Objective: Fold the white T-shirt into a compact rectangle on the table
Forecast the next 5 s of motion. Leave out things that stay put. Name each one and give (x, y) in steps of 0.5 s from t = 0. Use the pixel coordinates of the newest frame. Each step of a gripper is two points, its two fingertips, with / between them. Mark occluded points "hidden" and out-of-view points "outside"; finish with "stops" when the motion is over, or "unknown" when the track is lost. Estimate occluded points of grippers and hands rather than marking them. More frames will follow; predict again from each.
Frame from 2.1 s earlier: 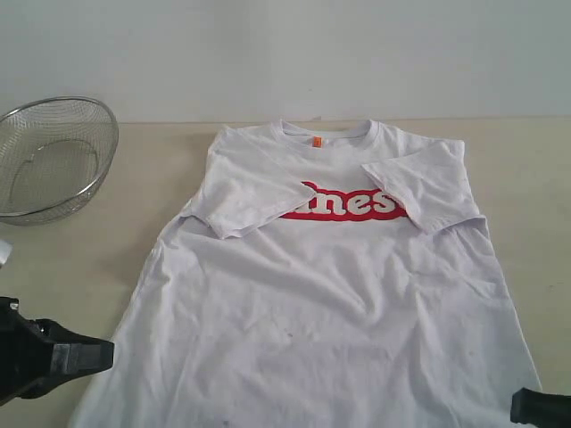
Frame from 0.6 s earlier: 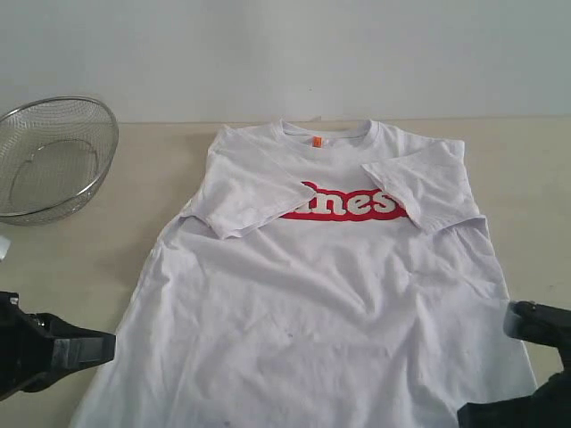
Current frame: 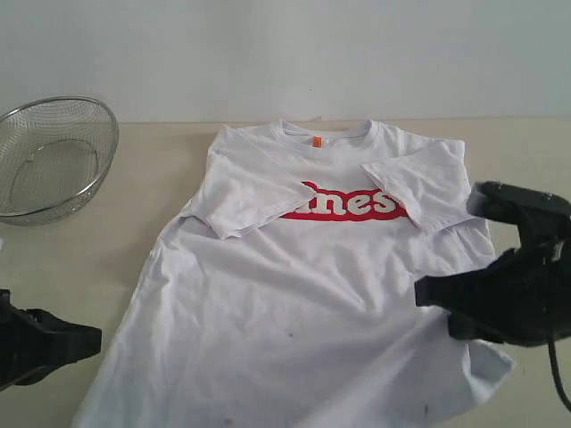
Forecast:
white T-shirt: (314, 289) (310, 266) (316, 251) (327, 245) (337, 243) stops
robot's left gripper: (98, 339)/(101, 339) (99, 331)/(102, 331) (99, 302)/(102, 302) (88, 285)/(91, 285) (85, 284)/(88, 285) (84, 284)/(88, 284) (81, 283)/(84, 284) (120, 327)/(123, 327) (188, 342)/(190, 342) (214, 314)/(226, 312) (203, 345)/(238, 330)
robot's right gripper: (454, 328)/(455, 328) (483, 238)/(484, 239) (442, 152)/(442, 152) (471, 157)/(471, 158) (469, 121)/(470, 121) (463, 147)/(463, 147) (437, 122)/(489, 129) (480, 120)/(485, 120) (486, 143)/(488, 143) stops

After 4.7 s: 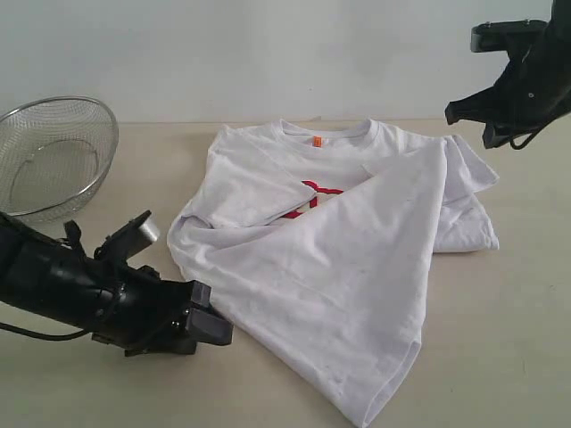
white T-shirt: (335, 244) (335, 244) (335, 244) (336, 242) (337, 236) (335, 219) (335, 212) (335, 212) (335, 212) (332, 198) (330, 190)
robot's left gripper: (201, 343)/(234, 334) (210, 341)/(244, 322) (263, 355)/(295, 342) (285, 329)/(308, 319) (294, 304)/(297, 303) (221, 143)/(224, 142) (245, 228)/(248, 228) (223, 277)/(250, 272) (272, 286)/(302, 277) (285, 213)/(288, 213) (243, 130)/(245, 130)

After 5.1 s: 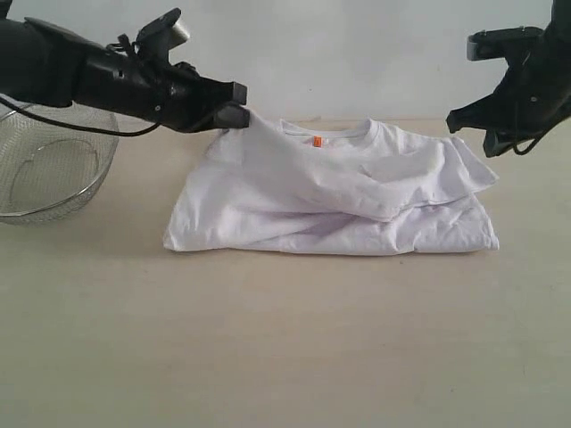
white T-shirt: (330, 189) (327, 187) (326, 187) (326, 189) (325, 188) (325, 187) (325, 187) (325, 187) (325, 187) (324, 191) (321, 208)
robot's left gripper: (245, 119)/(248, 118) (233, 109)/(236, 109) (242, 102)/(245, 102) (235, 112)/(244, 113) (214, 94)/(250, 94) (231, 108)/(260, 107) (218, 117)/(241, 125) (206, 145)/(208, 146) (226, 198)/(228, 199) (226, 232)/(229, 232) (221, 263)/(224, 263)
robot's right gripper: (488, 152)/(489, 152) (487, 158)/(488, 157) (486, 158)/(487, 158) (483, 159)/(484, 159) (482, 157)/(483, 157) (479, 156)/(480, 156) (482, 168)/(483, 167) (452, 173)/(453, 173) (419, 199)/(420, 199) (441, 235)/(442, 235) (446, 255)/(446, 255)

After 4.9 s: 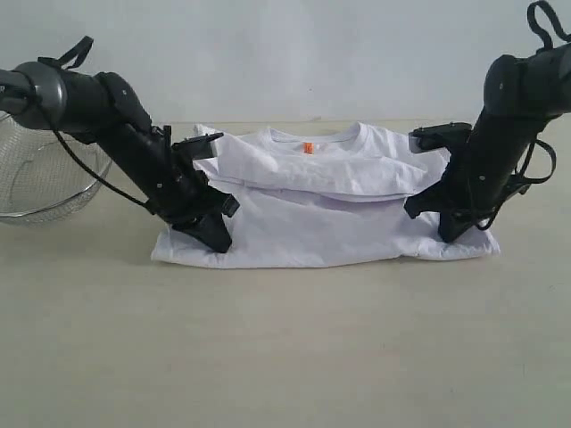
white T-shirt: (323, 199) (315, 245) (312, 283) (312, 297) stops
robot's left gripper: (227, 253)/(229, 253) (204, 315)/(207, 315) (194, 387)/(197, 387) (198, 331)/(200, 331) (227, 316)/(230, 317) (225, 335)/(227, 335) (225, 336)/(228, 336) (224, 338)/(227, 338) stops
robot's right gripper: (445, 249)/(445, 249) (454, 291)/(454, 291) (482, 349)/(482, 349) (467, 307)/(468, 307) (392, 288)/(392, 288) (344, 323)/(344, 323) (320, 280)/(320, 280) (339, 195)/(339, 195) (331, 209)/(331, 209) (309, 264)/(309, 263) (298, 246)/(298, 246)

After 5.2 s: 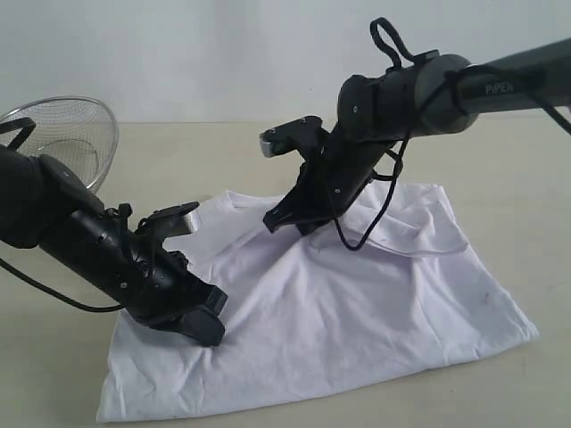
robot's right gripper: (300, 229)/(300, 229) (324, 175)/(324, 175) (338, 225)/(338, 225) (336, 261)/(336, 261) (369, 232)/(369, 232) (415, 163)/(415, 163) (478, 171)/(478, 171) (460, 182)/(460, 182) (423, 210)/(445, 188) (419, 216)/(449, 195) (428, 200)/(442, 192)

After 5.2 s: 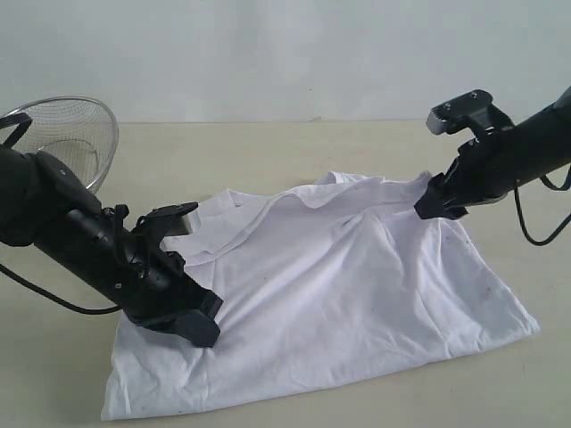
robot's left gripper: (217, 340)/(219, 340) (217, 340)/(219, 340) (217, 340)/(219, 340) (218, 333)/(221, 333) (218, 235)/(221, 235) (211, 223)/(214, 223) (231, 223)/(234, 224) (248, 260)/(250, 260) (247, 259)/(249, 260) (243, 269)/(246, 270) (244, 270)/(246, 271)
robot's right gripper: (416, 208)/(446, 191) (392, 205)/(412, 185) (425, 164)/(425, 164) (438, 152)/(439, 151) (419, 157)/(467, 133) (410, 132)/(458, 114) (499, 209)/(501, 209) (474, 246)/(477, 246) (456, 244)/(481, 247) (452, 247)/(479, 250) (452, 252)/(478, 256)

